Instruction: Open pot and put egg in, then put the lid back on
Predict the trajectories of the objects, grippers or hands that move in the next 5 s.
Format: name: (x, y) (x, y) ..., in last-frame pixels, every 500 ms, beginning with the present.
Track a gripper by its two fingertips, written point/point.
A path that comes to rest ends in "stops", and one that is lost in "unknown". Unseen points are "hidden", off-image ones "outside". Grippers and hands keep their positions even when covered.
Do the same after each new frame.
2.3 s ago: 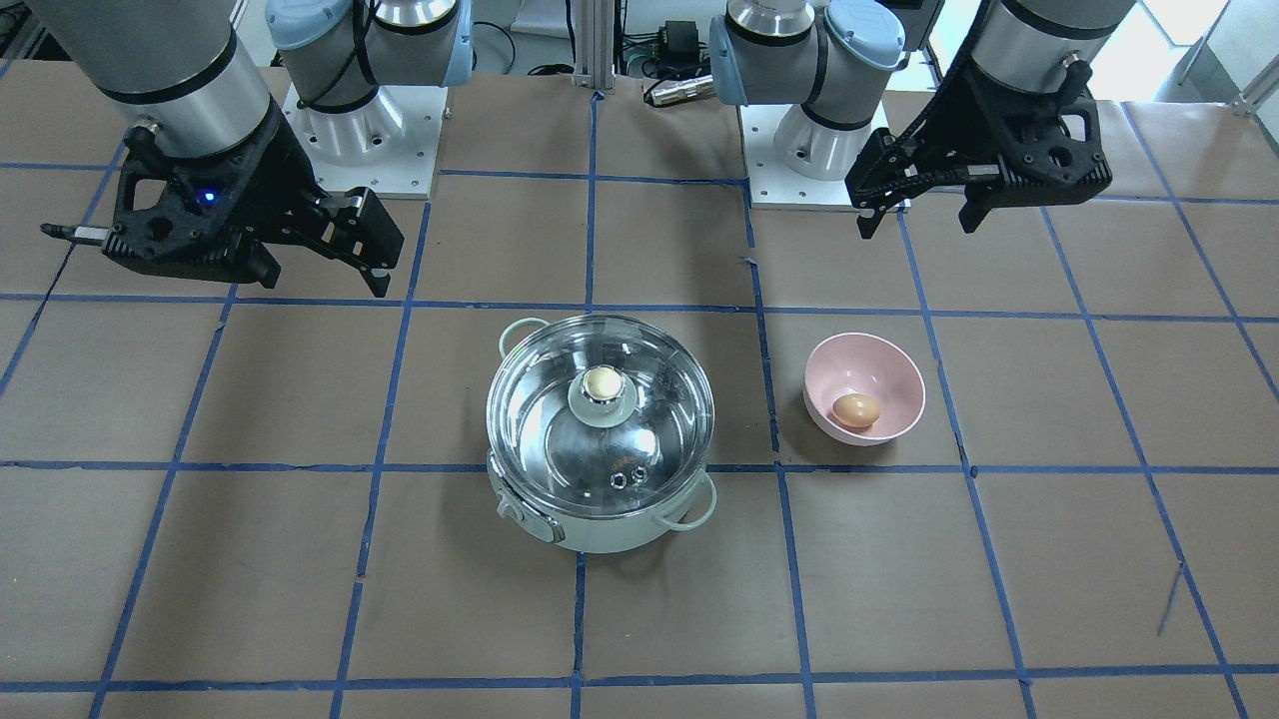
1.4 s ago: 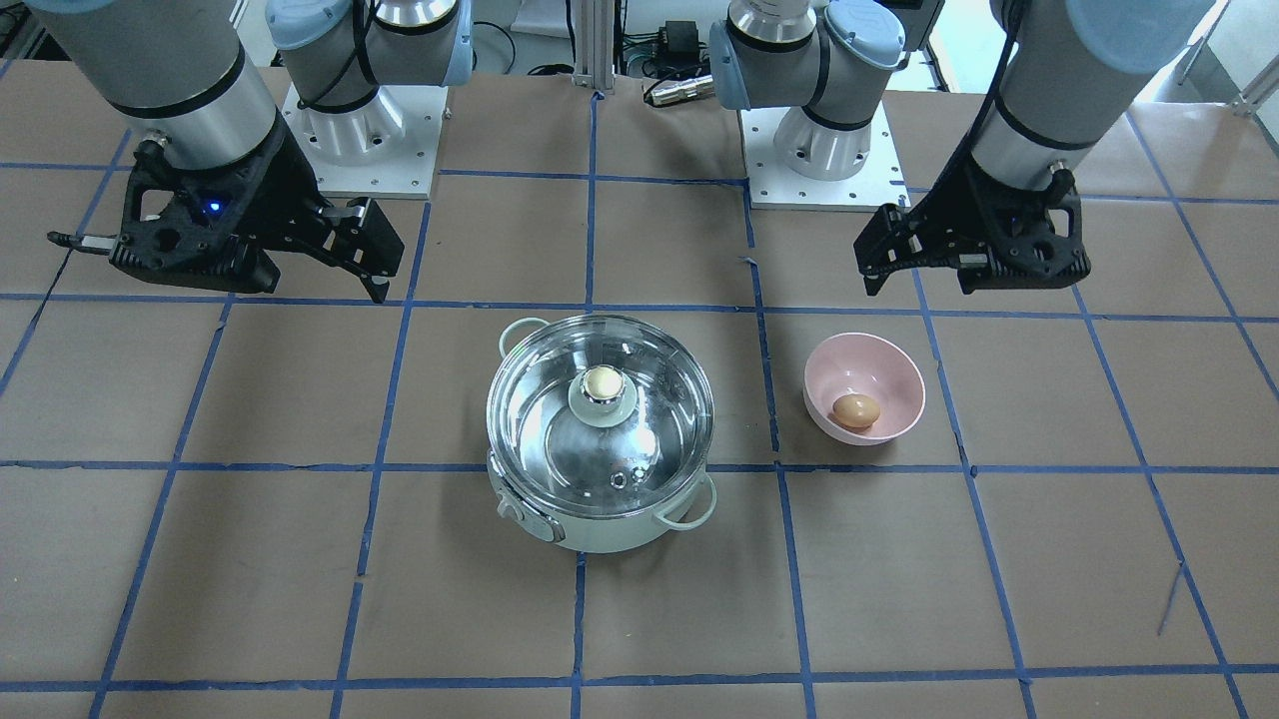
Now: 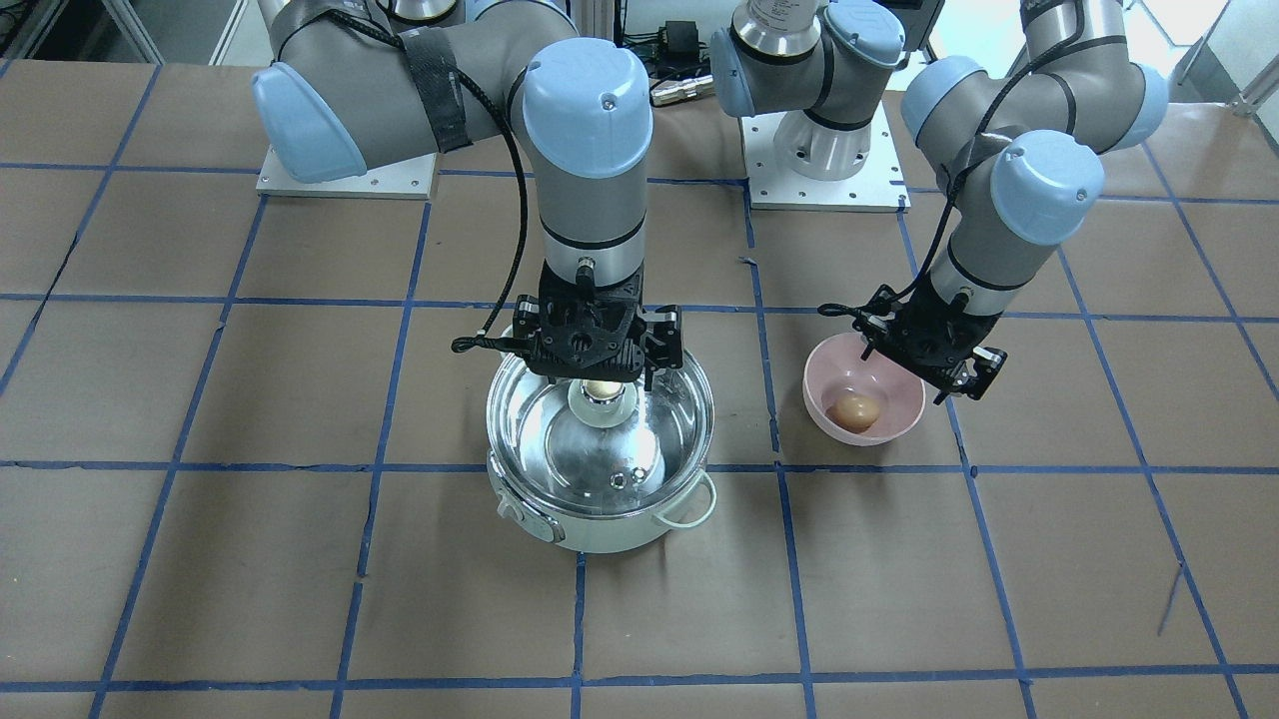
glass pot lid: (600, 413) (599, 413) (598, 413) (540, 394) (406, 349) (350, 334) (326, 331) (312, 330) stops
robot's left gripper: (933, 397)/(867, 357) (918, 405)/(863, 361) (893, 404)/(847, 359) (884, 413)/(845, 365) (880, 425)/(846, 375) (872, 435)/(844, 381) (870, 435)/(842, 385) (864, 436)/(841, 392) (859, 431)/(844, 402) (863, 431)/(847, 402) (877, 423)/(859, 393)
robot's right gripper: (643, 386)/(557, 379) (639, 388)/(559, 381) (624, 391)/(579, 387) (609, 385)/(561, 381) (450, 331)/(396, 324) (339, 302)/(284, 296) (333, 306)/(278, 301) stops

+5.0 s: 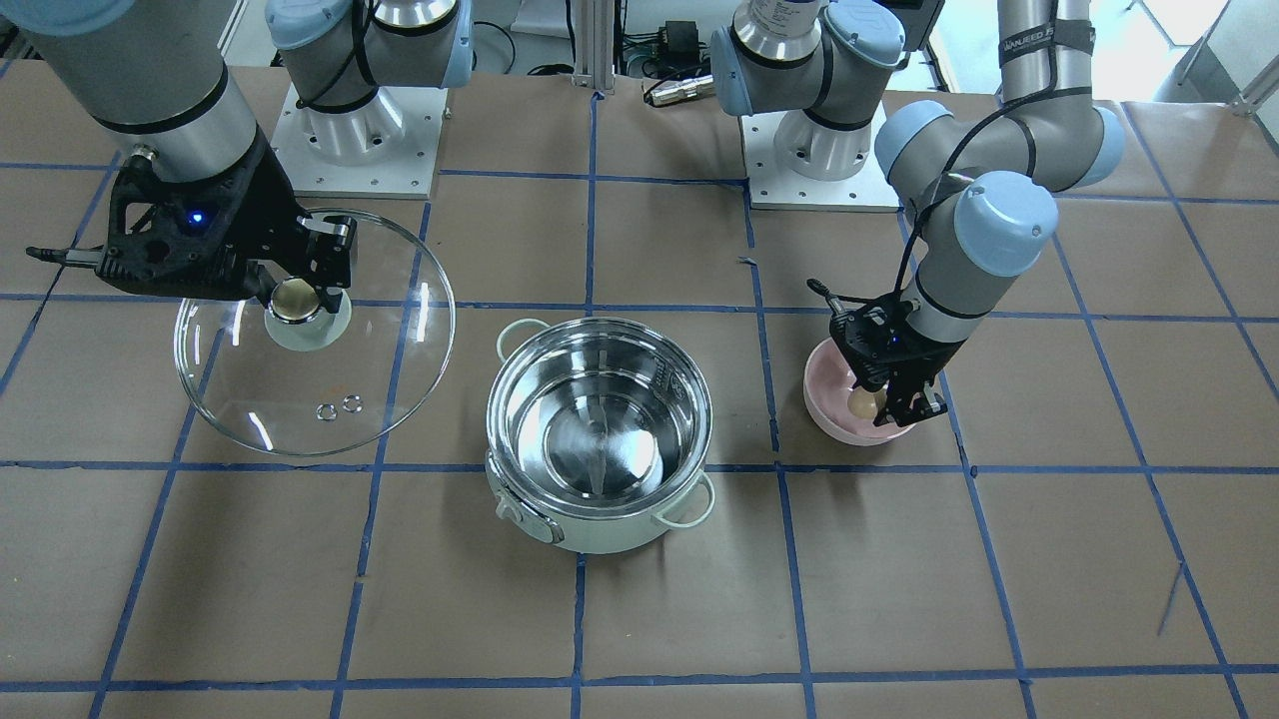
glass pot lid: (314, 332) (307, 331) (301, 330) (295, 330) (292, 330) (288, 332) (286, 334) (287, 335) (288, 336) (305, 343) (424, 381)
brown egg: (865, 401) (812, 404) (759, 406) (711, 410) (691, 425) (674, 434) (661, 442) stops
robot's left gripper: (877, 423)/(859, 393) (868, 413)/(840, 384) (781, 409)/(744, 387) (732, 419)/(692, 403) (715, 431)/(675, 419) (702, 447)/(663, 437) (685, 446)/(647, 436) (693, 446)/(637, 428) (778, 439)/(700, 419) (919, 355)/(823, 342) (936, 260)/(839, 248)
robot's right gripper: (333, 308)/(279, 304) (336, 308)/(281, 305) (333, 308)/(278, 304) (318, 306)/(262, 302) (315, 308)/(258, 303) (315, 309)/(259, 305) (307, 310)/(251, 307) (309, 312)/(252, 309) (310, 314)/(254, 312) (313, 316)/(256, 313) (428, 352)/(373, 350)

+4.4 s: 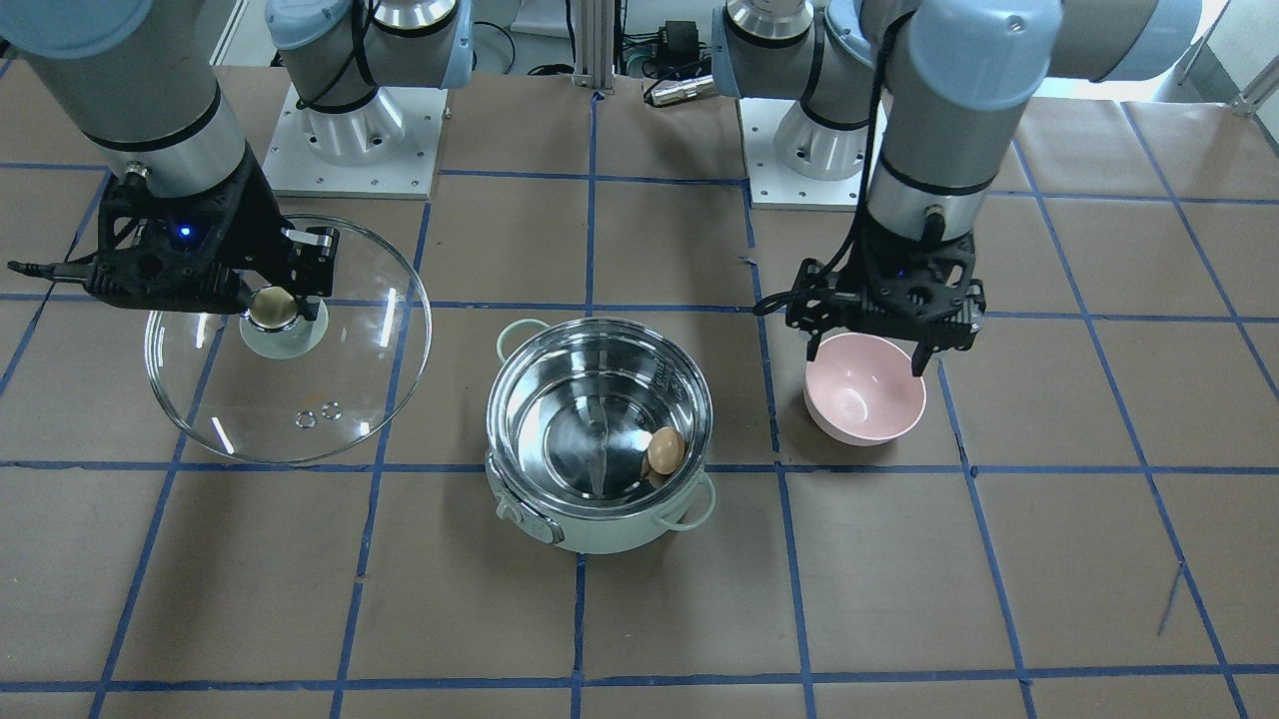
glass pot lid: (288, 337) (407, 375) (501, 395) (577, 402) (608, 406) (605, 408) (604, 410) stops
robot's left gripper: (906, 371)/(811, 356) (935, 267)/(838, 254) (941, 235)/(846, 229) (956, 216)/(859, 215) (960, 215)/(863, 215) stops
robot's right gripper: (312, 315)/(255, 312) (401, 348)/(346, 345) (545, 359)/(494, 357) (614, 363)/(565, 362) (631, 378)/(583, 378) (626, 376)/(580, 376) (628, 382)/(582, 382) stops

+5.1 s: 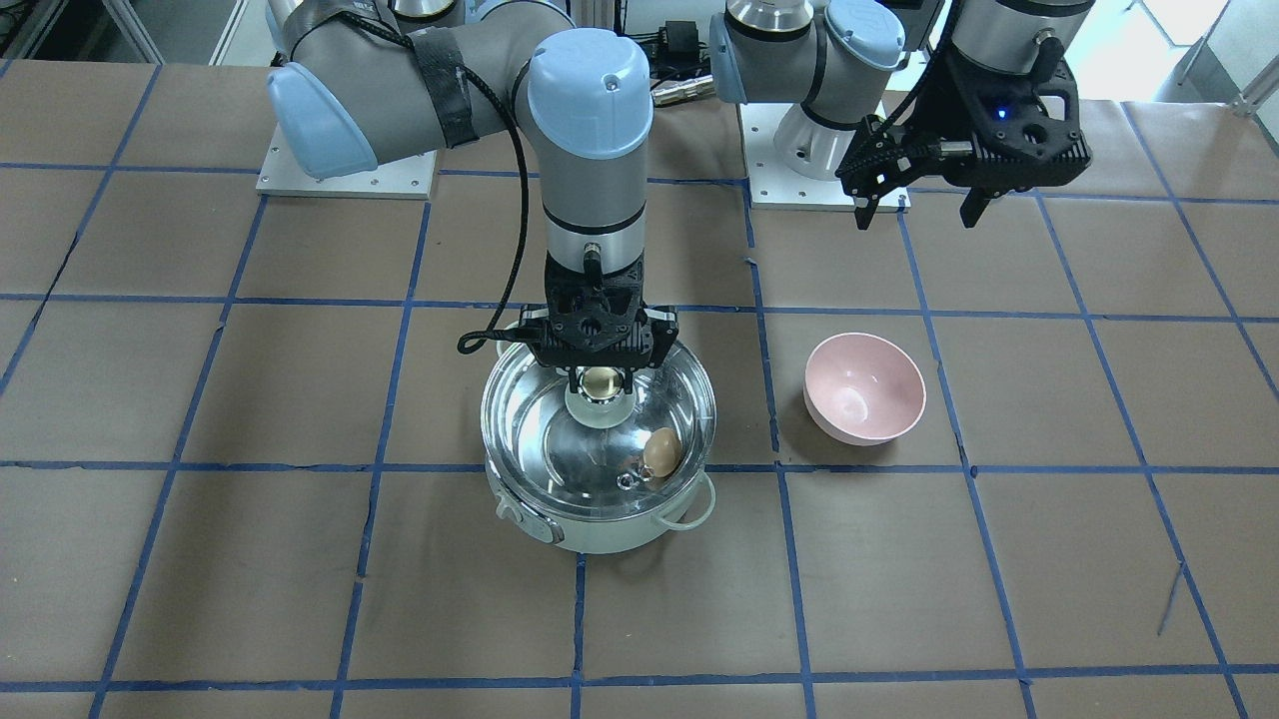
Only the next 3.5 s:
robot's right gripper: (624, 390)/(577, 389) (624, 390)/(574, 388) (627, 390)/(568, 387) (568, 400)/(501, 393) (472, 370)/(370, 356) (325, 317)/(218, 304) (350, 308)/(246, 304) (369, 309)/(267, 308)

